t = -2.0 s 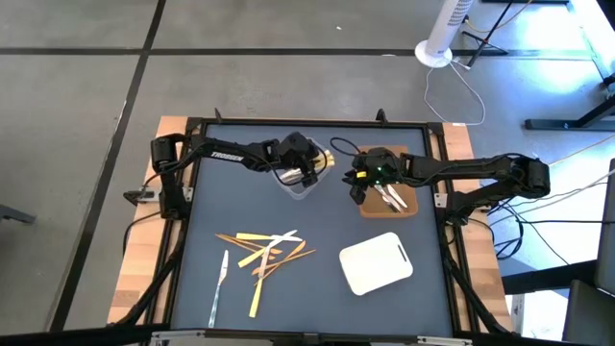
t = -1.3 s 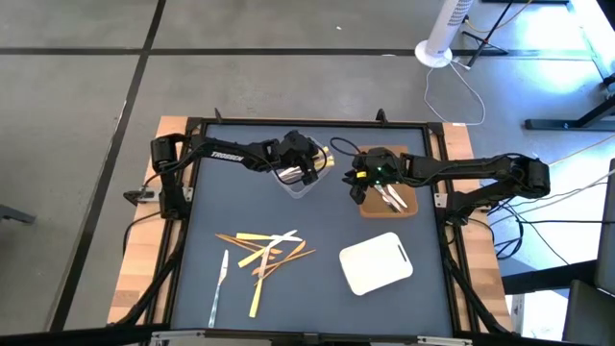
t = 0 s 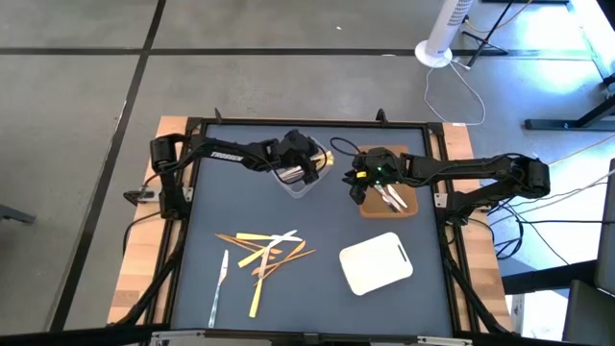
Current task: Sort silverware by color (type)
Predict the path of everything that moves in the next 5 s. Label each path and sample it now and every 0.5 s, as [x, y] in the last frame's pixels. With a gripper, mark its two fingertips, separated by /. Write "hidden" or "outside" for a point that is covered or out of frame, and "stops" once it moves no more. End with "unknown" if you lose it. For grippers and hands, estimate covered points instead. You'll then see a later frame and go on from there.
robot's left gripper: [316, 150]/[320, 159] [317, 146]/[323, 155] [303, 159]/[310, 166] [278, 198]/[285, 205] [269, 235]/[276, 242] [254, 275]/[262, 282] [248, 297]/[258, 303] [248, 298]/[258, 303] [253, 296]/[263, 300] [253, 295]/[262, 299] [255, 295]/[259, 297]

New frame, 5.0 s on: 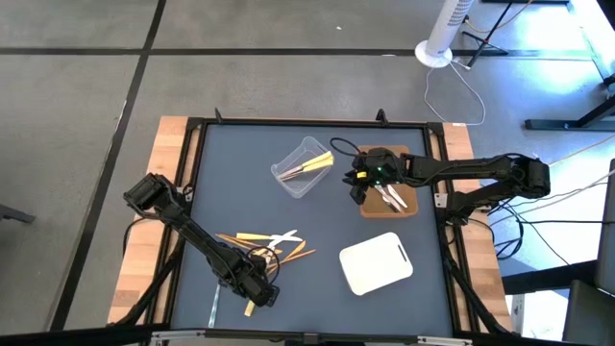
yellow-handled knife: [260, 282] [262, 283] [265, 283] [274, 277] [285, 266] [302, 251] [315, 238] [322, 227] stops
robot's left gripper: [255, 295]/[259, 297] [256, 296]/[259, 298] [257, 298]/[260, 300] [270, 292]/[272, 293] [278, 284]/[281, 285] [293, 264]/[295, 266] [312, 246]/[314, 246] [321, 237]/[322, 236] stops
robot's right gripper: [343, 180]/[345, 176] [343, 180]/[345, 176] [343, 180]/[345, 176] [343, 181]/[346, 175] [334, 194]/[335, 183] [333, 225]/[329, 212] [334, 241]/[328, 228] [327, 242]/[322, 229] [323, 235]/[320, 223] stops

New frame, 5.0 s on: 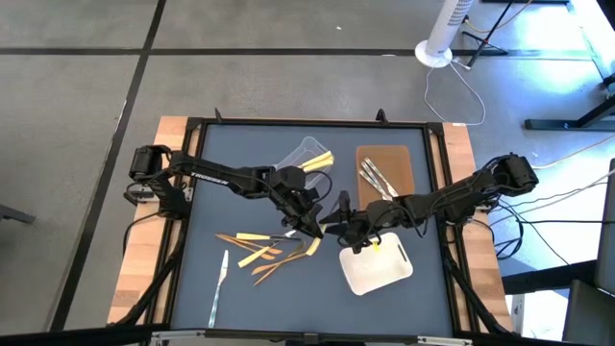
yellow-handled knife: [325, 227] [326, 229] [326, 230] [325, 226] [323, 220] [322, 215] [323, 220] [329, 230] [341, 209] [346, 206] [352, 203]
robot's left gripper: [320, 238]/[322, 237] [320, 238]/[322, 237] [320, 237]/[323, 237] [323, 233]/[325, 233] [321, 216]/[323, 216] [320, 210]/[322, 210] [320, 204]/[322, 204] [323, 182]/[324, 183] [324, 177]/[325, 181] [338, 181]/[338, 186] [341, 183]/[340, 189]
robot's right gripper: [322, 231]/[320, 224] [322, 230]/[320, 226] [322, 229]/[321, 228] [321, 229]/[321, 228] [320, 224]/[320, 223] [317, 213]/[317, 212] [319, 220]/[319, 219] [321, 229]/[321, 228] [337, 205]/[337, 204] [356, 193]/[357, 191] [351, 198]/[352, 196]

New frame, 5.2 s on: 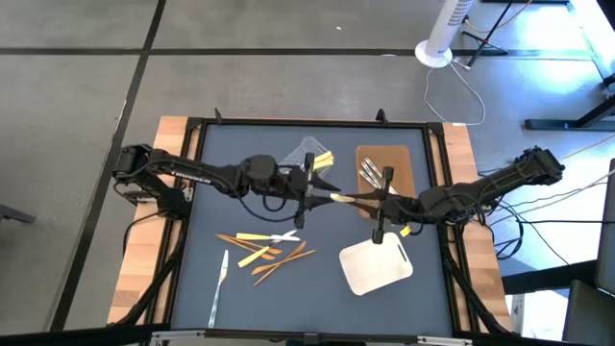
yellow-handled knife: [354, 202] [351, 208] [349, 212] [347, 209] [342, 207] [339, 204] [337, 197] [332, 177] [320, 158] [306, 154] [296, 156]
robot's left gripper: [340, 192]/[339, 199] [340, 199]/[339, 206] [339, 203]/[338, 210] [339, 204]/[338, 210] [339, 204]/[338, 210] [340, 201]/[340, 203] [340, 193]/[340, 196] [337, 169]/[337, 171] [326, 143]/[327, 145] [312, 139]/[312, 140] [302, 145]/[303, 146]
robot's right gripper: [347, 199]/[347, 197] [344, 208]/[344, 206] [341, 209]/[341, 208] [340, 206]/[341, 205] [335, 204]/[335, 203] [334, 203]/[334, 201] [337, 199]/[340, 189] [355, 195]/[358, 183] stops

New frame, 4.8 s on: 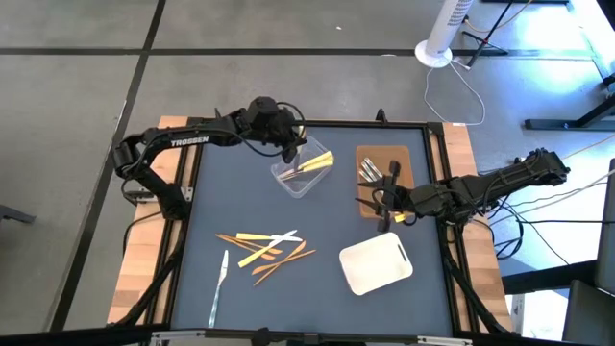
yellow-handled knife: [299, 154] [291, 160] [292, 163] [303, 169] [307, 171] stops
robot's left gripper: [306, 140]/[307, 141] [298, 149]/[298, 151] [300, 154]/[300, 155] [304, 159]/[304, 162] [304, 160]/[304, 162] [304, 157]/[305, 164] [300, 159]/[302, 167] [284, 190]/[285, 199] [275, 227]/[276, 237] [295, 248]/[295, 258] [296, 251]/[296, 261]

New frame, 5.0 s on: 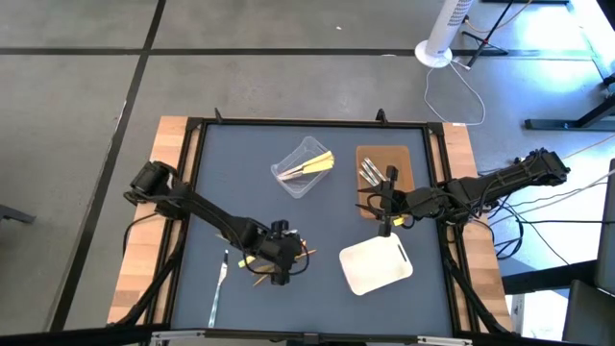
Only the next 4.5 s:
wooden knife: [283, 261] [283, 261] [283, 261] [283, 261] [283, 261] [285, 261] [287, 259] [288, 256] [293, 249] [304, 231]
robot's left gripper: [296, 251]/[296, 261] [295, 251]/[295, 261] [294, 252]/[295, 262] [294, 253]/[294, 263] [293, 251]/[294, 261] [294, 253]/[294, 258] [294, 255]/[294, 255] [297, 254]/[297, 254] [304, 246]/[304, 247] [314, 227]/[314, 227]
robot's right gripper: [356, 204]/[358, 192] [356, 204]/[358, 192] [356, 204]/[358, 192] [356, 204]/[358, 192] [356, 204]/[358, 192] [356, 204]/[358, 192] [356, 204]/[358, 192] [356, 204]/[358, 192] [356, 204]/[358, 192] [353, 217]/[353, 204]

